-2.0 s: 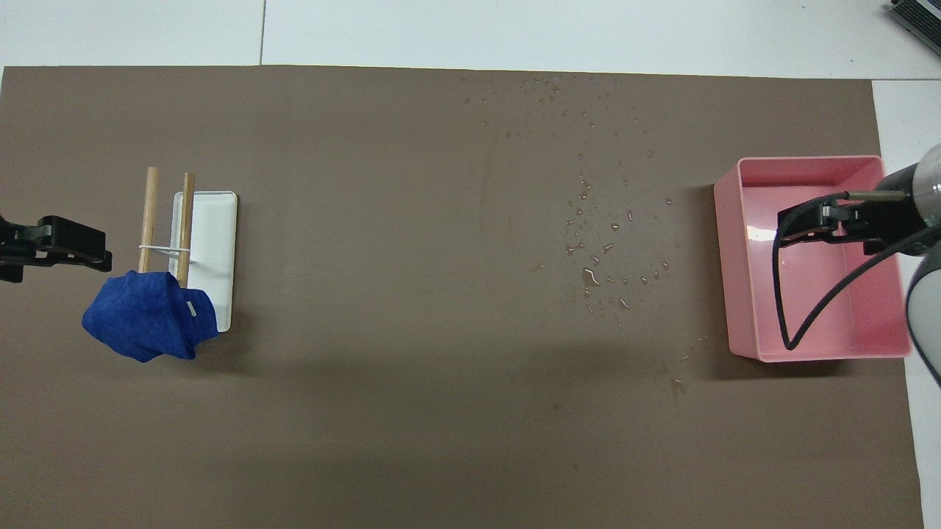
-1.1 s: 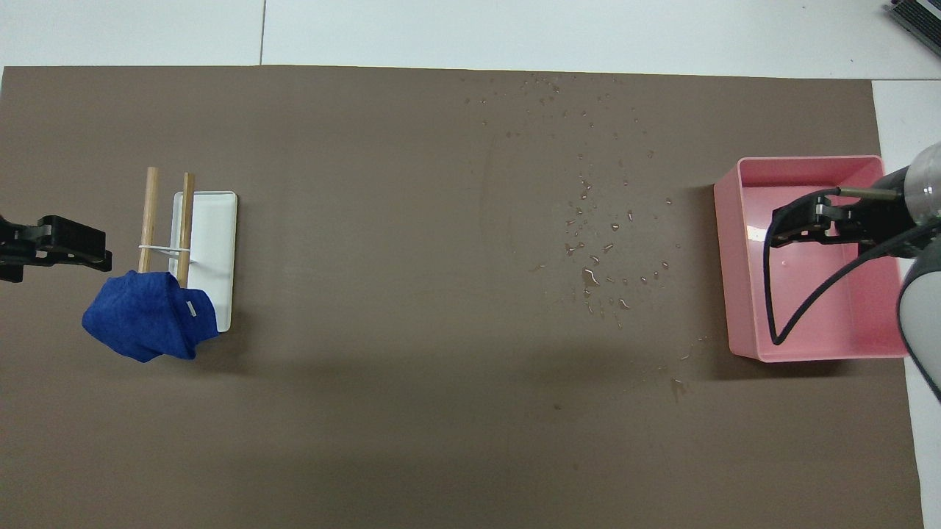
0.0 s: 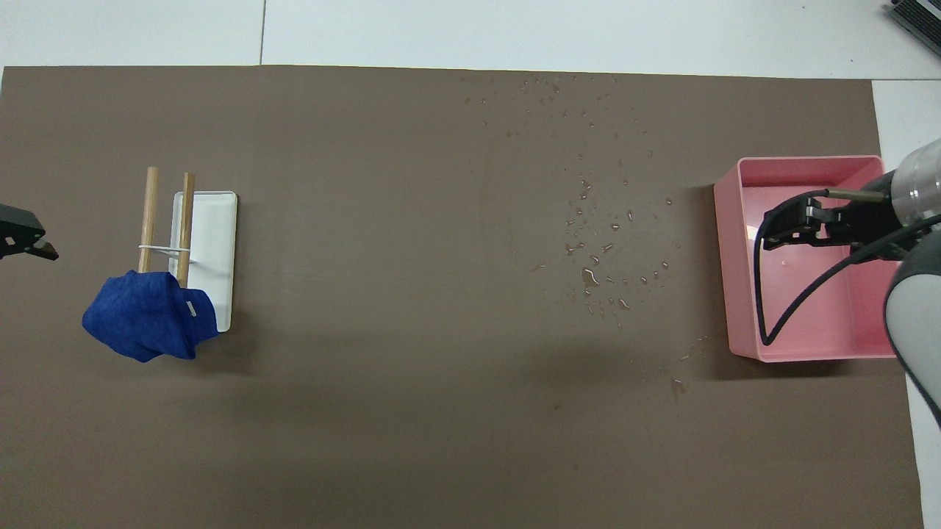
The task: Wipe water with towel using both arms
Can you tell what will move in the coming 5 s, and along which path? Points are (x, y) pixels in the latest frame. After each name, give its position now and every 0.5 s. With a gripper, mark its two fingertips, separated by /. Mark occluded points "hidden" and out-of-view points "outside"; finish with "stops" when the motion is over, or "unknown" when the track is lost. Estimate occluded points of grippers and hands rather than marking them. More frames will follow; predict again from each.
blue towel: (148, 316) (148, 316) (149, 316) (153, 316) (159, 316) (164, 317) (165, 318) (185, 313) (254, 313) (364, 316) (475, 291)
robot's left gripper: (45, 253)/outside (73, 257)/(36, 325) (100, 265)/(85, 332) (128, 268)/(121, 329) (137, 269)/(131, 330) (143, 275)/(138, 325) (146, 291)/(144, 307) (162, 289)/(159, 303) (239, 291)/(239, 306) (355, 302)/(359, 318) (453, 286)/(463, 301)
robot's right gripper: (851, 254)/(770, 241) (851, 254)/(770, 242) (850, 256)/(769, 244) (849, 257)/(768, 245) (849, 257)/(768, 245) (849, 257)/(768, 245) (849, 257)/(768, 245) (849, 257)/(768, 245) (833, 253)/(755, 231) (719, 268)/(660, 216) (640, 282)/(594, 217)

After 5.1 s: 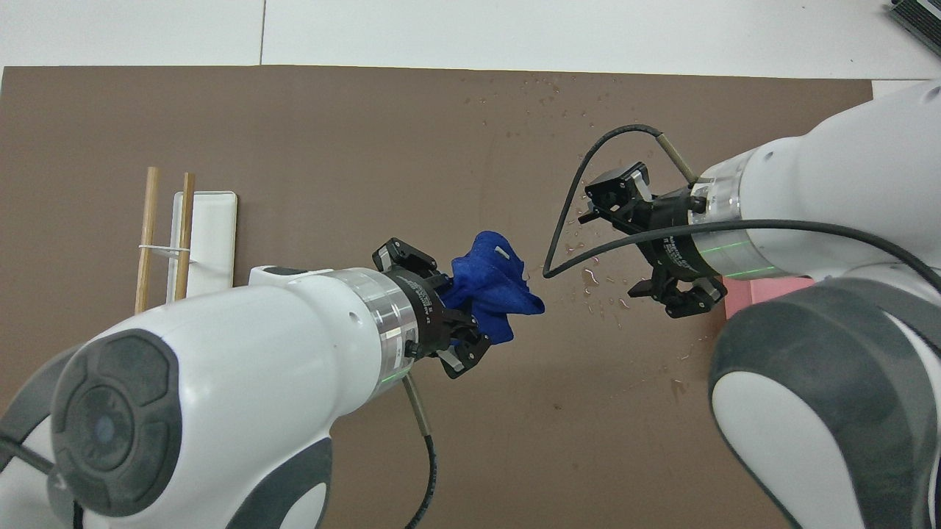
blue towel: (491, 288) (528, 267) (551, 275) (555, 272) (554, 267) (558, 266) (578, 212) (583, 147) (582, 104) (573, 123) (567, 176)
robot's left gripper: (461, 282)/(471, 297) (499, 256)/(511, 272) (527, 272)/(539, 289) (543, 276)/(555, 293) (545, 267)/(557, 283) (523, 249)/(564, 305) (475, 230)/(523, 309) (430, 250)/(441, 335) (361, 278)/(340, 360) (250, 276)/(203, 347) (157, 281)/(86, 330)
robot's right gripper: (634, 285)/(589, 219) (597, 299)/(558, 227) (577, 285)/(548, 206) (557, 284)/(531, 209) (548, 248)/(543, 234) (560, 236)/(557, 228) (590, 183)/(589, 174) (592, 115)/(590, 108) (591, 64)/(589, 58) (575, 104)/(573, 99) (575, 159)/(572, 155)

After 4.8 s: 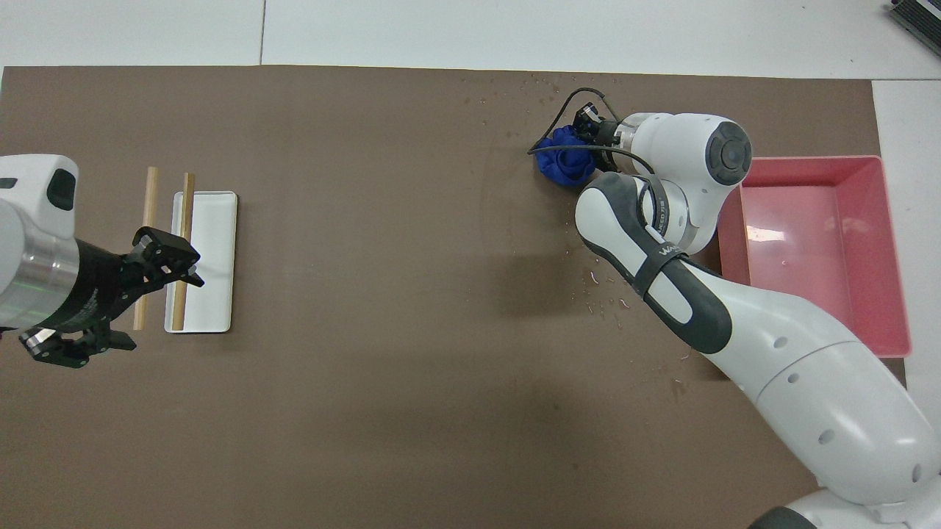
blue towel: (566, 157) (567, 202) (578, 270) (593, 328) (643, 282) (657, 155) (639, 130) (627, 140) (616, 178) (617, 244) (636, 328)
robot's left gripper: (190, 280)/(127, 338) (124, 280)/(46, 319) (101, 271)/(17, 298) (122, 249)/(42, 272) (133, 246)/(55, 268) (135, 248)/(57, 267) (137, 255)/(59, 262) (161, 258)/(82, 258) stops
robot's right gripper: (575, 141)/(572, 137) (577, 186)/(574, 182) (592, 261)/(588, 257) (603, 324)/(599, 321) (648, 265)/(644, 260) (671, 121)/(668, 116) (651, 85)/(649, 81) (627, 117)/(625, 113) (612, 164)/(609, 160) (605, 227)/(602, 224) (631, 319)/(627, 316)

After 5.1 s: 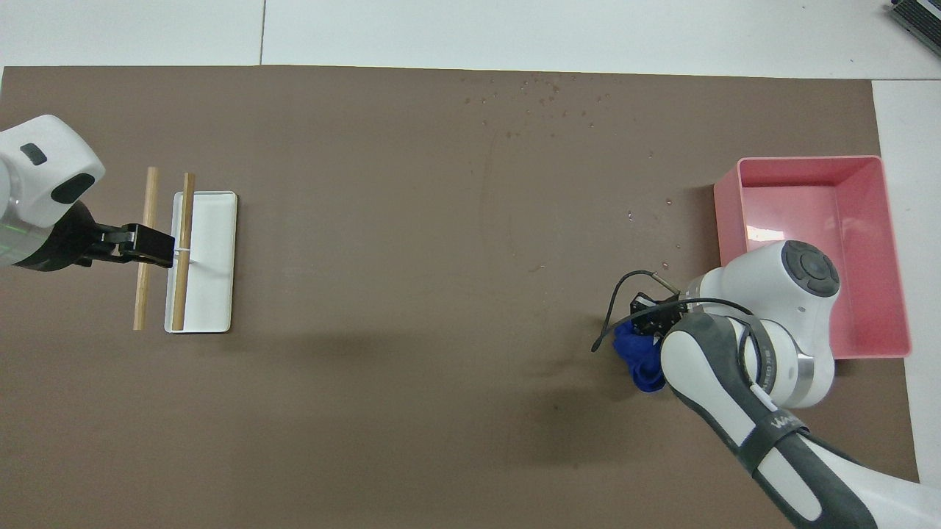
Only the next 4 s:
blue towel: (643, 353) (676, 317) (790, 259) (866, 278) (858, 294) (836, 307) (799, 309) (791, 310) (791, 310)
robot's right gripper: (638, 338)/(634, 335) (680, 290)/(676, 285) (796, 231)/(791, 227) (870, 249)/(865, 246) (865, 264)/(860, 260) (845, 286)/(840, 283) (837, 283)/(801, 268) (805, 269)/(742, 262) (853, 245)/(775, 235)

